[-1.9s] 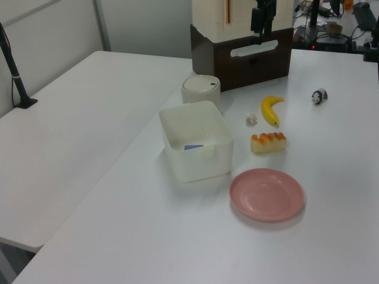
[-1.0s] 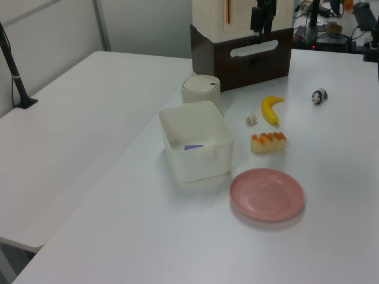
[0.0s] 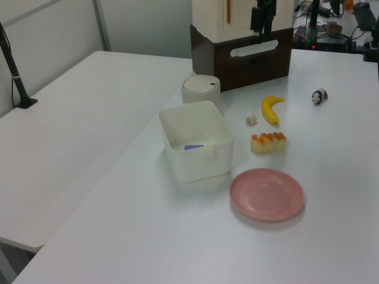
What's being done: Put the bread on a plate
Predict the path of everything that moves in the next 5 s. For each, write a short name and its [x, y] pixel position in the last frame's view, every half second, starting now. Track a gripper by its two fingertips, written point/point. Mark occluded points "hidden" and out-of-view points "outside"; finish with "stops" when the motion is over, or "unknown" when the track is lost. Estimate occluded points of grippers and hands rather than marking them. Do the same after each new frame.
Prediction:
gripper: [268, 34]/[258, 43] [268, 34]/[258, 42] [268, 34]/[258, 42] [268, 34]/[258, 42] [268, 34]/[258, 42] [268, 36]/[262, 45] [277, 57]/[274, 69] [275, 90]/[273, 104] [280, 105]/[279, 119] [279, 118]/[279, 133] [266, 127]/[266, 143]

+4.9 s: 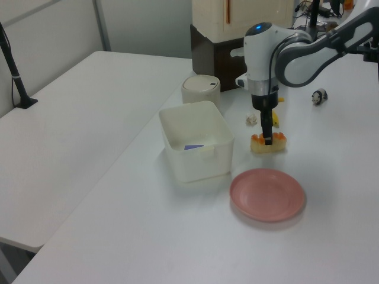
toasted bread roll: [268, 143] [268, 143] [268, 142] [268, 141] [272, 131] [278, 144] [280, 169] [274, 187] [275, 194] stops
gripper: [268, 127]/[269, 143] [264, 126]/[264, 142] [266, 130]/[268, 146] [270, 140]/[270, 146] [272, 129]/[273, 135] [277, 135]/[280, 142] [280, 168]/[284, 176] [267, 173]/[276, 190] [260, 161]/[271, 184] [271, 125]/[284, 145] [272, 103]/[278, 120]

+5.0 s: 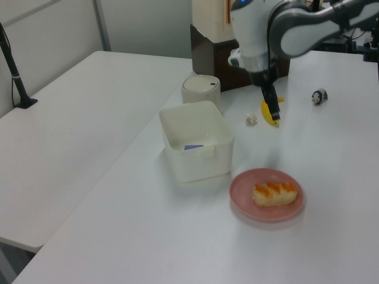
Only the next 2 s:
gripper: [271, 101]/[276, 118] [263, 62]/[259, 74] [261, 36]/[253, 47] [267, 34]/[259, 45] [268, 35]/[258, 45]

